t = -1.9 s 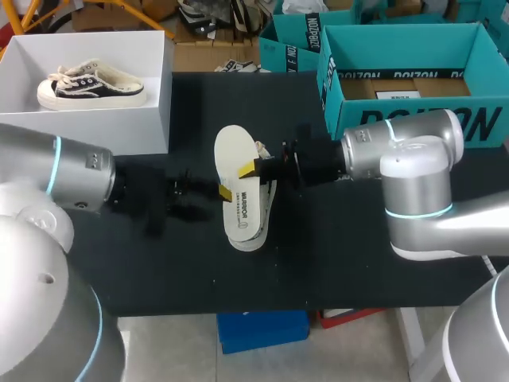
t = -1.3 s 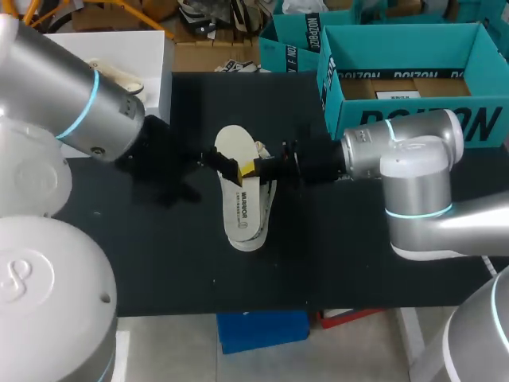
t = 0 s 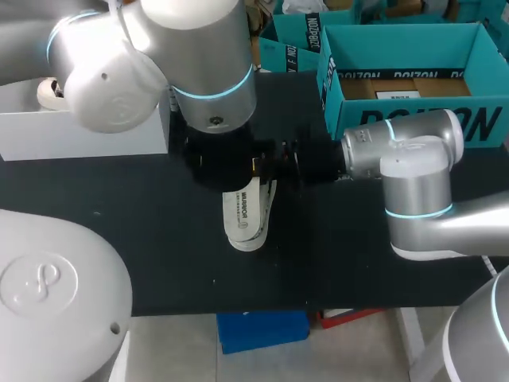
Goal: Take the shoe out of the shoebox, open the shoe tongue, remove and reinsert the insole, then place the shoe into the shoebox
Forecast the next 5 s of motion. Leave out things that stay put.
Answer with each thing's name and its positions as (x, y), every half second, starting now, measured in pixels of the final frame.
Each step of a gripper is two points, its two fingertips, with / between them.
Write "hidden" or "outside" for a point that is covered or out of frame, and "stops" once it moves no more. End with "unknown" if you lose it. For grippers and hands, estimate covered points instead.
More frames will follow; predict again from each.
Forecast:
robot's left gripper: (263, 180)/(215, 185) (260, 172)/(212, 177) (262, 144)/(217, 151) (259, 121)/(217, 129) (253, 113)/(212, 122) (252, 114)/(211, 124) (252, 135)/(209, 144) (256, 167)/(210, 175) (257, 195)/(209, 203) (246, 181)/(201, 195) (216, 182)/(178, 201)

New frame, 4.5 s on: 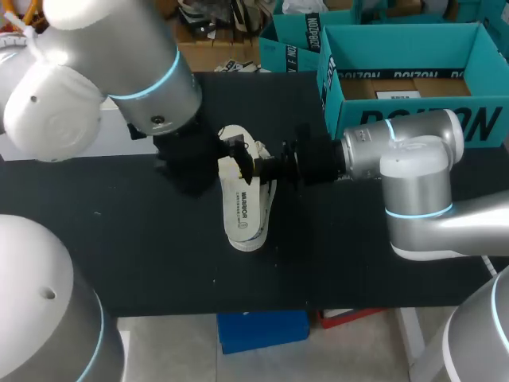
white insole: (239, 182) (239, 182) (239, 182) (239, 182) (239, 182) (239, 182) (238, 183) (237, 186) (235, 189) (219, 207) (194, 236)
robot's left gripper: (246, 181)/(201, 195) (216, 182)/(178, 201) (194, 180)/(171, 207) (185, 182)/(178, 211) (194, 179)/(195, 211) (211, 169)/(215, 200) (224, 172)/(225, 184) (230, 170)/(230, 181) (232, 179)/(232, 180) (214, 193)/(213, 195) (189, 225)/(188, 227)
robot's right gripper: (237, 175)/(238, 176) (237, 175)/(238, 176) (237, 175)/(238, 176) (237, 175)/(238, 176) (237, 175)/(238, 176) (237, 175)/(238, 176) (237, 175)/(238, 176) (237, 175)/(238, 176) (238, 171)/(241, 178) (245, 172)/(259, 197) (273, 193)/(291, 221)

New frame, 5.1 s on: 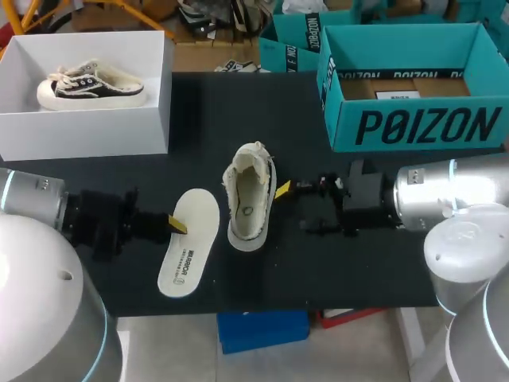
white insole: (189, 242) (183, 256) (191, 251) (203, 241) (219, 230) (227, 223) (233, 217) (239, 214) (244, 211) (245, 210) (247, 208)
robot's left gripper: (185, 231)/(184, 232) (179, 245)/(178, 246) (187, 243)/(186, 244) (205, 230)/(204, 230) (223, 219)/(222, 220) (227, 212)/(226, 213) (235, 206)/(234, 207) (241, 198)/(240, 199) (252, 193)/(237, 204) (247, 202)/(223, 218) (241, 215)/(232, 220)
robot's right gripper: (278, 197)/(296, 225) (294, 211)/(316, 238) (301, 209)/(323, 237) stops

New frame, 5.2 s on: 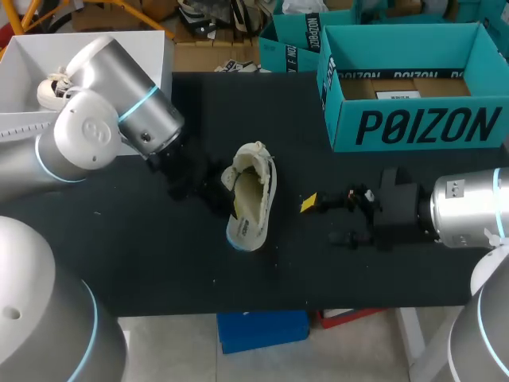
white insole: (247, 207) (249, 202) (249, 199) (249, 196) (250, 196) (250, 196) (250, 196) (251, 194) stops
robot's left gripper: (238, 217)/(237, 218) (241, 209)/(240, 210) (245, 204)/(244, 205) (243, 200)/(242, 200) (255, 196)/(238, 208) (246, 217)/(232, 225) (242, 220)/(241, 220) (246, 211)/(245, 212) (255, 208)/(245, 214) (243, 193)/(223, 204) (230, 210)/(229, 210)

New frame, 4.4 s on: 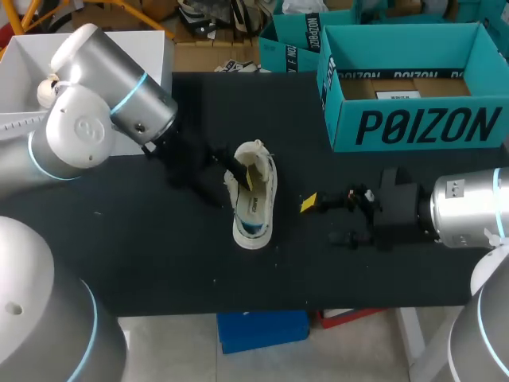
robot's left gripper: (250, 190)/(227, 205) (228, 208)/(227, 209) (239, 217)/(239, 217) (244, 216)/(244, 216) (244, 213)/(244, 213) (249, 225)/(249, 225) (254, 229)/(254, 229) (249, 204)/(249, 204) (226, 178)/(226, 178) (213, 158)/(213, 158) (226, 144)/(226, 144)

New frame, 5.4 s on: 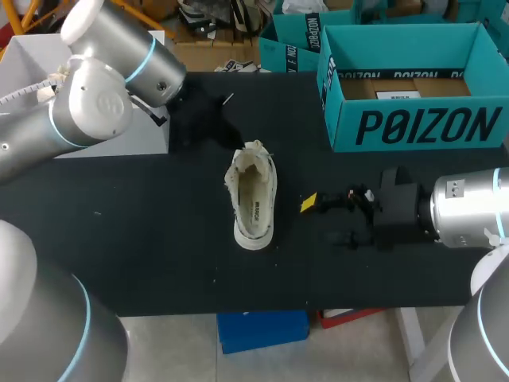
robot's left gripper: (246, 148)/(246, 148) (254, 167)/(254, 167) (245, 168)/(245, 168) (246, 175)/(246, 175) (247, 191)/(247, 191) (241, 160)/(240, 160) (227, 125)/(205, 146) (184, 111)/(163, 148) (154, 124)/(138, 164) stops
robot's right gripper: (303, 209)/(325, 237) (303, 209)/(325, 237) (303, 209)/(325, 237) (303, 209)/(325, 237) (303, 209)/(325, 237) (303, 209)/(325, 237) (303, 209)/(325, 237) (303, 209)/(325, 237) (303, 209)/(325, 237) (313, 194)/(337, 220) (311, 154)/(347, 174)

